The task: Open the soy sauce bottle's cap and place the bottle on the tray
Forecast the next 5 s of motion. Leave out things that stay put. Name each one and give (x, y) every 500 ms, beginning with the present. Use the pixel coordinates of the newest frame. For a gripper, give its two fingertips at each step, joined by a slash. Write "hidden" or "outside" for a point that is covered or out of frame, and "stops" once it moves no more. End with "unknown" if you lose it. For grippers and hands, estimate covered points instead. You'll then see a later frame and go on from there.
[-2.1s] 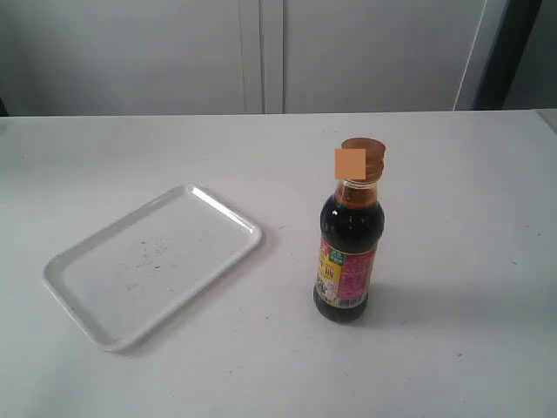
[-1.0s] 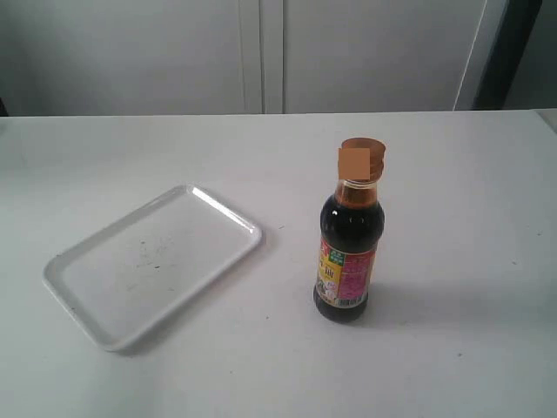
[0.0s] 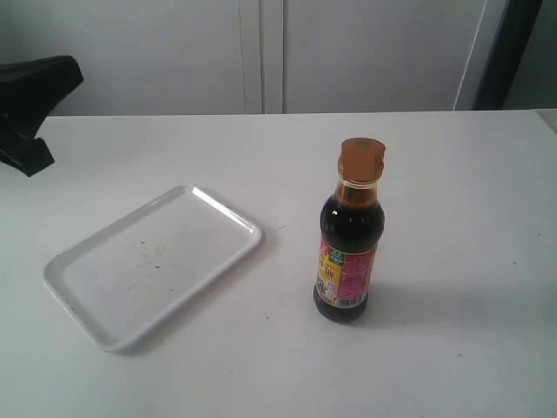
robot's left gripper: (85, 53)/(88, 54) (162, 82)/(165, 84) (246, 80)/(261, 98) (299, 73)/(354, 149) (328, 63)/(387, 129) (358, 87)/(416, 133) (382, 125)/(436, 177) (381, 142)/(434, 193) (380, 173)/(429, 225) (378, 207)/(422, 260) (379, 222)/(412, 265)

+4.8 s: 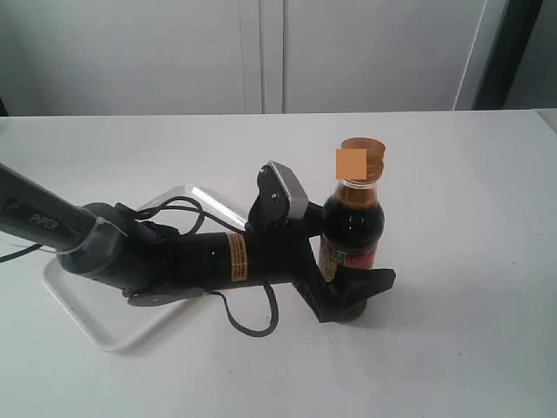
robot's left gripper: (375, 217)/(418, 272) (381, 223)/(410, 262) (382, 223)/(411, 263) (382, 223)/(410, 264) (382, 223)/(410, 264) (382, 223)/(410, 264) (382, 223)/(410, 264) stops
robot's right gripper: outside outside outside outside outside outside outside (459, 193)/(459, 193) (383, 207)/(383, 207) (368, 197)/(369, 197) (368, 180)/(368, 180)

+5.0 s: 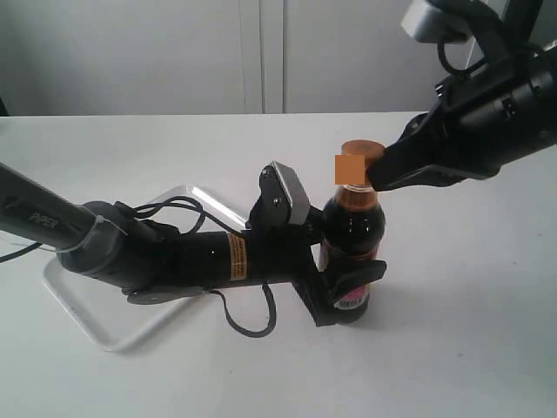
soy sauce bottle with orange flip cap: (352, 234) (351, 233) (353, 232) (353, 232) (353, 234) (346, 225) (307, 169) (265, 123) (209, 119) (172, 150) (151, 175)
robot's left gripper: (383, 226)/(411, 268) (383, 226)/(411, 268) (385, 228)/(411, 273) (385, 228)/(411, 273) (385, 228)/(411, 273) (386, 227)/(412, 276) (392, 168)/(423, 218) (297, 113)/(324, 142) (239, 110)/(262, 136) (191, 133)/(214, 155) (179, 169)/(202, 196)
robot's right gripper: (368, 180)/(368, 180) (368, 169)/(368, 169) (376, 82)/(376, 82) (393, 87)/(393, 87) (459, 111)/(460, 111) (497, 129)/(497, 128) (491, 147)/(491, 147) stops

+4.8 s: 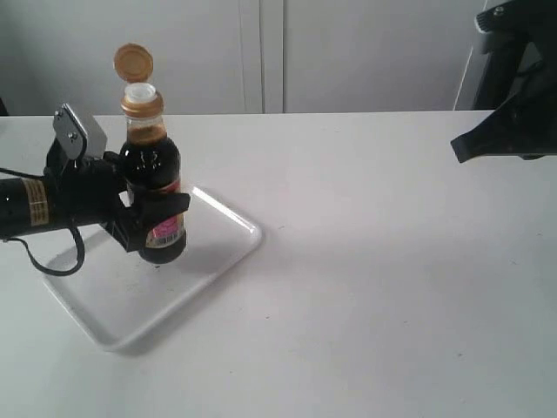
soy sauce bottle with orange flip cap: (152, 173) (149, 178) (146, 182) (143, 183) (141, 183) stops
robot's left gripper: (181, 163)/(204, 189) (178, 167)/(202, 193) (173, 168)/(199, 191) (171, 169)/(198, 192) (167, 170)/(195, 191) (158, 156)/(199, 183) (148, 122)/(193, 151) (130, 89)/(180, 117) (103, 38)/(160, 64) (93, 23)/(125, 36) (61, 22)/(65, 23)

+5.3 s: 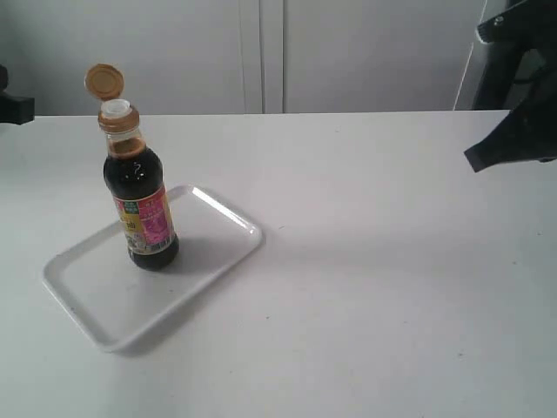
robot's left gripper: (18, 55)/(22, 55) outside outside outside outside outside outside outside outside outside outside
robot's right gripper: (506, 148)/(506, 148) (547, 166)/(547, 166) (550, 175)/(550, 175) outside outside outside outside stops

